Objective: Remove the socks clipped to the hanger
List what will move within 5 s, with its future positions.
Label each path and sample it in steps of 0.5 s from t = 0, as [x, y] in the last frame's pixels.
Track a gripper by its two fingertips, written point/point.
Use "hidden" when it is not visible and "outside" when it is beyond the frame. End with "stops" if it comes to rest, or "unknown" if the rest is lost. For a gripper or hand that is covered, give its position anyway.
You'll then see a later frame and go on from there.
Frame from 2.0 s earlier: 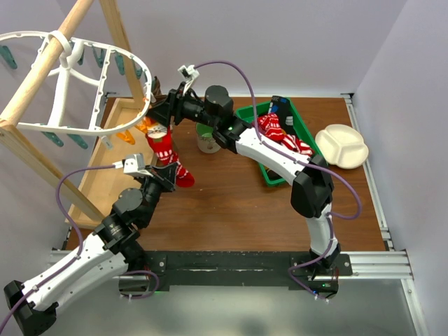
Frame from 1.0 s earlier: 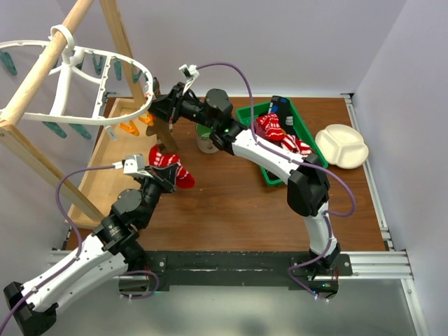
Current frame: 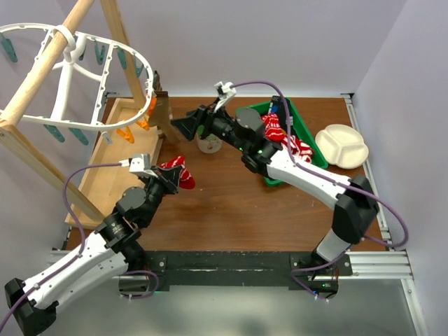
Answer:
red and white Christmas sock: [178, 172] [221, 163] [279, 144] [278, 137] [276, 131] stops
plain tan sock: [163, 118] [164, 122] [163, 119] [163, 119] [163, 119] [163, 119] [163, 119] [163, 119] [163, 119] [163, 119] [172, 121]
robot's left gripper: [180, 165]/[180, 165] [225, 155]/[225, 155] [277, 131]/[277, 131] [284, 117]/[285, 118] [275, 123]/[286, 127] [269, 115]/[282, 120] [226, 144]/[241, 149] [180, 175]/[195, 173] [155, 195]/[172, 188] [152, 198]/[169, 190] [155, 190]/[171, 183]
robot's right gripper: [172, 121]/[186, 113] [240, 116]/[264, 118] [305, 120]/[328, 131] [304, 128]/[329, 137] [301, 130]/[326, 139] [300, 129]/[326, 138] [254, 130]/[280, 131] [198, 122]/[218, 115] [167, 124]/[179, 114] [153, 120]/[161, 113] [166, 117]/[166, 117]

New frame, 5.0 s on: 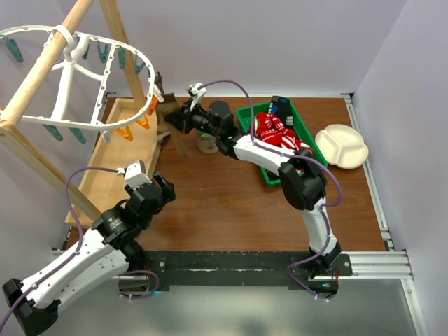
plain tan sock: [171, 122] [171, 127] [167, 140] [165, 149] [162, 150] [163, 152] [164, 156] stops
brown striped sock: [161, 108] [161, 115] [158, 124] [164, 122] [162, 125] [166, 122] [164, 124] [174, 123] [173, 125] stops
robot's left gripper: [154, 190]/[171, 184] [162, 179]/[178, 176] [163, 176]/[179, 174] [162, 167]/[181, 166] [164, 161]/[183, 160] [171, 161]/[171, 161] [174, 164]/[174, 164] stops
robot's right gripper: [166, 118]/[166, 118] [170, 111]/[170, 111] [159, 147]/[159, 147] [156, 149]/[156, 149] [150, 153]/[150, 153] [149, 154]/[152, 149] [166, 136]/[171, 129] [159, 112]/[165, 105] [152, 113]/[158, 109] [145, 110]/[148, 106] [145, 113]/[148, 109]

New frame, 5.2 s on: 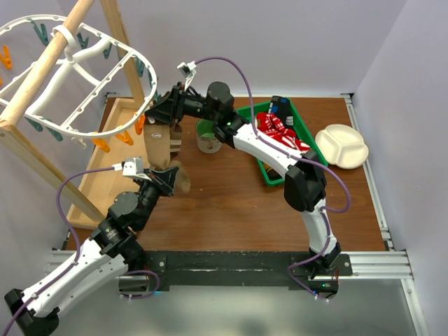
plain tan sock: [164, 157] [165, 157] [167, 161] [177, 177] [184, 176] [191, 176] [241, 151] [285, 137] [280, 128] stops
brown striped sock: [170, 126] [170, 124] [170, 124] [167, 124] [165, 124] [163, 123] [176, 119] [163, 122] [171, 118] stops
robot's left gripper: [176, 166]/[176, 166] [176, 166]/[176, 166] [177, 167]/[177, 167] [177, 167]/[177, 167] [179, 168]/[179, 168] [196, 167]/[196, 167] [249, 151]/[249, 151] [288, 128]/[288, 128] [277, 132]/[279, 133] [273, 124]/[281, 128] [256, 143]/[265, 147]
robot's right gripper: [145, 114]/[148, 110] [145, 112]/[148, 109] [142, 110]/[143, 109] [140, 111]/[144, 107] [148, 121]/[158, 115] [191, 119]/[207, 114] [263, 121]/[286, 121] [300, 123]/[323, 129] [290, 126]/[315, 130] [286, 126]/[311, 130] [267, 129]/[292, 130]

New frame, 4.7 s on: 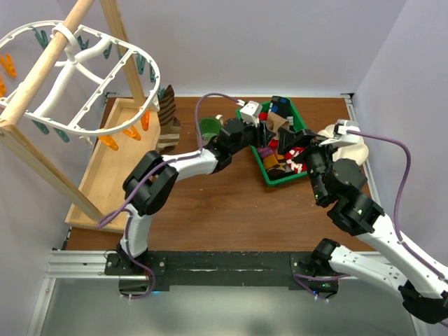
brown striped sock: [167, 120] [171, 118] [171, 119] [169, 119] [169, 119] [172, 117] [178, 114] [178, 124] [176, 130] [172, 133] [171, 135]
white round clip hanger: [74, 78] [75, 78] [75, 78] [74, 78] [74, 78] [78, 77] [84, 76] [81, 77] stops
robot's left gripper: [267, 129]/[275, 133] [241, 159]/[250, 162] [200, 177]/[210, 177] [182, 184]/[194, 183] [180, 187]/[192, 186] [180, 185]/[191, 184] [176, 178]/[190, 178] [173, 167]/[190, 167] [167, 159]/[188, 157] [170, 151]/[190, 148] [174, 148]/[180, 147]
robot's right gripper: [280, 127]/[305, 130] [248, 127]/[272, 125] [196, 115]/[212, 104] [171, 110]/[182, 95] [161, 117]/[168, 103] [165, 117]/[165, 116] [170, 107]/[170, 107] [167, 127]/[167, 127] [167, 129]/[167, 129] [163, 133]/[163, 133] [160, 138]/[160, 138]

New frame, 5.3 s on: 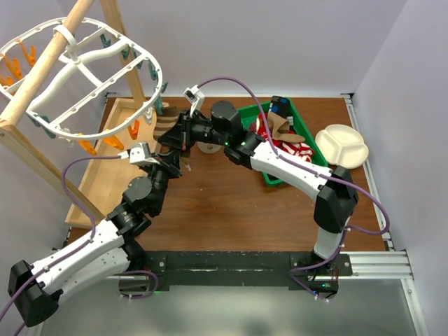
brown striped sock: [171, 136] [169, 136] [167, 139] [167, 143] [166, 149] [166, 153] [166, 153] [166, 154] [165, 155] [165, 158] [173, 182]
robot's left gripper: [177, 148]/[177, 148] [170, 156]/[184, 153] [171, 154]/[189, 150] [178, 154]/[178, 154] [180, 163]/[180, 163] [180, 165]/[180, 165] [181, 165]/[181, 165] [181, 165]/[181, 165] [180, 166]/[180, 166] [178, 169]/[178, 169] [175, 173]/[175, 173]
robot's right gripper: [159, 140]/[159, 140] [159, 142]/[159, 142] [157, 146]/[157, 146] [158, 147]/[159, 146] [163, 143]/[171, 132] [157, 130]/[164, 117] [146, 130]/[153, 118] [143, 123]/[150, 114] [144, 116]/[144, 116] stops

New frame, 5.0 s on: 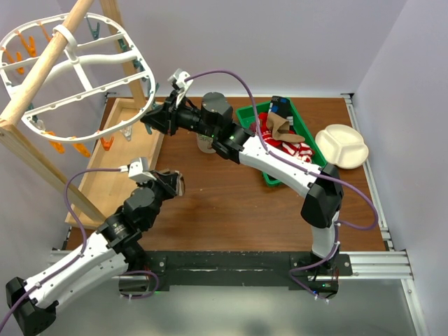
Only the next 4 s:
brown striped sock: [173, 182] [174, 183] [184, 182] [232, 169] [285, 148] [288, 145] [288, 143] [287, 141] [286, 139]
robot's left gripper: [175, 173]/[175, 173] [177, 173]/[177, 173] [191, 174]/[191, 174] [238, 163]/[238, 163] [292, 136]/[292, 136] [285, 142]/[285, 142] [279, 141]/[284, 143] [267, 140]/[279, 144] [230, 159]/[243, 163]
robot's right gripper: [142, 118]/[143, 117] [146, 129]/[157, 117] [193, 135]/[210, 126] [262, 139]/[284, 139] [299, 139]/[321, 143] [296, 142]/[320, 145] [293, 142]/[317, 145] [284, 143]/[310, 145] [256, 152]/[282, 150]

